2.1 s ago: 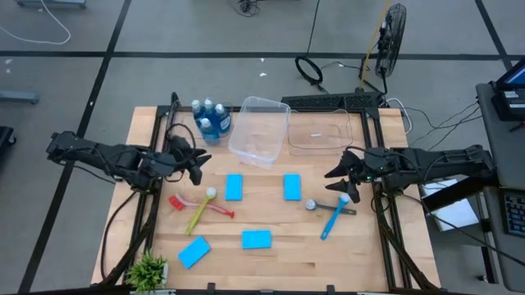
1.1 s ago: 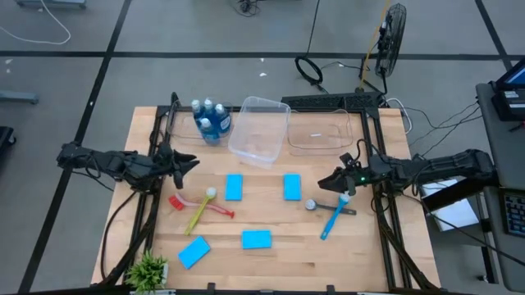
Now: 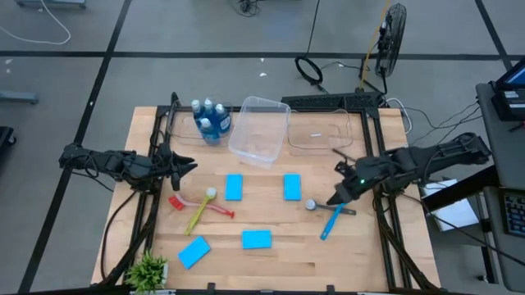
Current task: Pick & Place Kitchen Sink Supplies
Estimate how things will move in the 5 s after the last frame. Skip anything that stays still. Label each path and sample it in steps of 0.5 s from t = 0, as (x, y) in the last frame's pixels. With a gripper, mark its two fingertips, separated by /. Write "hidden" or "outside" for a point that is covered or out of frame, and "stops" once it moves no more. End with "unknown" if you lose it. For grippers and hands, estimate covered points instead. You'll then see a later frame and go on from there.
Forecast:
blue dish brush: (336, 216) (336, 216) (336, 216) (336, 216) (336, 216) (336, 216) (335, 215) (336, 213) (326, 203) (317, 193) (306, 183)
robot's right gripper: (327, 204)/(328, 204) (338, 212)/(338, 212) (348, 208)/(348, 208) (352, 206)/(353, 206) (346, 202)/(354, 203) (339, 206)/(346, 208) (335, 203)/(342, 206) (337, 203)/(341, 204) (334, 201)/(335, 202) (318, 190)/(319, 190) (309, 168)/(309, 167)

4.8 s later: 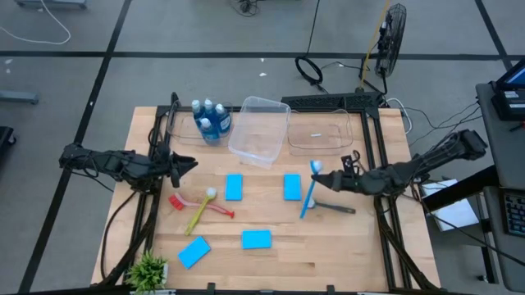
blue dish brush: (311, 188) (299, 175) (285, 169) (272, 163) (260, 154) (258, 150) (259, 149) (259, 149) (259, 149) (257, 146) (248, 138)
robot's left gripper: (196, 159)/(198, 163) (202, 157)/(203, 162) (216, 155)/(217, 166) (226, 160)/(228, 170) (239, 160)/(242, 172) (247, 153)/(254, 166) (253, 154)/(260, 166) (256, 158)/(260, 164) (259, 162)/(259, 163) (258, 162)/(259, 162) (250, 156)/(250, 157)
robot's right gripper: (312, 176)/(312, 176) (301, 165)/(301, 165) (284, 161)/(284, 160) (272, 157)/(272, 156) (257, 148)/(257, 147) (258, 146)/(258, 144) (258, 144)/(259, 142) (258, 145)/(258, 143) (258, 145)/(258, 144) (257, 149)/(258, 144) (262, 157)/(264, 149)

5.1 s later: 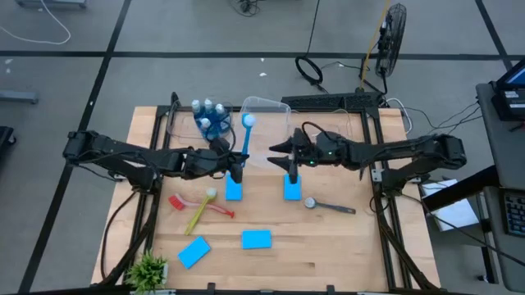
blue dish brush: (246, 137) (242, 120) (252, 117) (261, 118) (263, 121) (264, 125) (265, 128) (265, 128) (266, 128) (266, 131) (268, 135)
robot's left gripper: (248, 154)/(248, 155) (237, 139)/(238, 140) (247, 137)/(247, 138) (256, 129)/(257, 130) (256, 134)/(257, 135) (255, 138)/(256, 139) (257, 139)/(258, 140) stops
robot's right gripper: (267, 157)/(268, 149) (293, 151)/(295, 143) (312, 153)/(313, 144) (316, 156)/(316, 147) stops

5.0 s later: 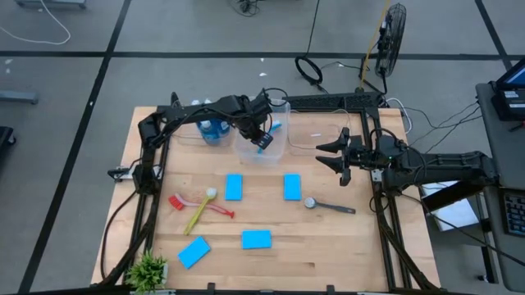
robot's left gripper: (256, 139)/(259, 142) (255, 130)/(262, 135) (256, 119)/(262, 127) (240, 123)/(246, 133) (232, 124)/(238, 133) (219, 132)/(225, 140) (206, 133)/(212, 141) (202, 134)/(207, 142) stops
robot's right gripper: (316, 156)/(316, 148) (316, 156)/(316, 148) (319, 157)/(318, 148) (321, 165)/(322, 156) (333, 191)/(332, 182) (333, 200)/(331, 188) (327, 202)/(326, 190) (326, 206)/(326, 194) (327, 213)/(327, 201) (328, 209)/(328, 202) (328, 205)/(328, 203)

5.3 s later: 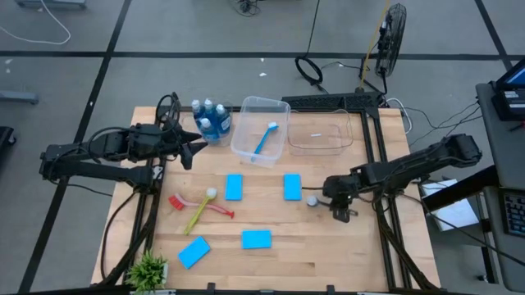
gray dish brush: (331, 206) (321, 197) (308, 185) (295, 168) (282, 150) (273, 139) (266, 129) (265, 124) stops
robot's left gripper: (203, 135)/(208, 142) (203, 135)/(208, 143) (211, 138)/(216, 145) (229, 136)/(232, 145) (241, 140)/(243, 149) (241, 138)/(244, 148) (245, 135)/(249, 146) (252, 131)/(256, 142) (261, 131)/(266, 142) (265, 130)/(271, 141) (268, 137)/(269, 137)
robot's right gripper: (330, 210)/(330, 208) (319, 207)/(319, 206) (306, 191)/(306, 189) (291, 165)/(291, 164) (277, 153)/(276, 151) (266, 141)/(266, 139) (260, 127)/(260, 125) (261, 122)/(262, 120) (261, 122)/(262, 120) (260, 125)/(261, 123) (260, 126)/(261, 124)

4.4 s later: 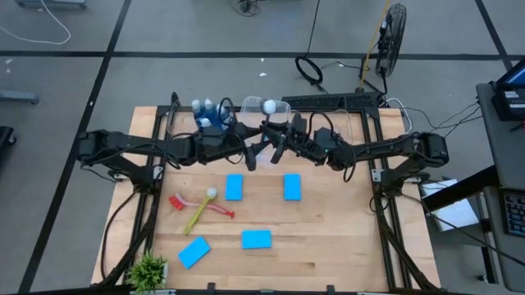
gray dish brush: (266, 125) (266, 125) (265, 124) (264, 124) (261, 120) (258, 117) (255, 105) (265, 111) (260, 119) stops
robot's left gripper: (265, 129)/(271, 140) (267, 135)/(269, 137) (268, 138)/(269, 139) (267, 137)/(267, 137) (263, 133)/(264, 133) (260, 132)/(261, 132) (254, 120)/(255, 121) (263, 124)/(263, 124) (256, 131)/(257, 132) stops
robot's right gripper: (260, 124)/(262, 123) (260, 126)/(261, 124) (259, 127)/(261, 124) (259, 128)/(263, 122) (265, 133)/(270, 124) (284, 131)/(288, 122) (305, 131)/(309, 123) (324, 140)/(327, 132) (331, 145)/(333, 139) (335, 150)/(337, 144) (334, 154)/(335, 148)

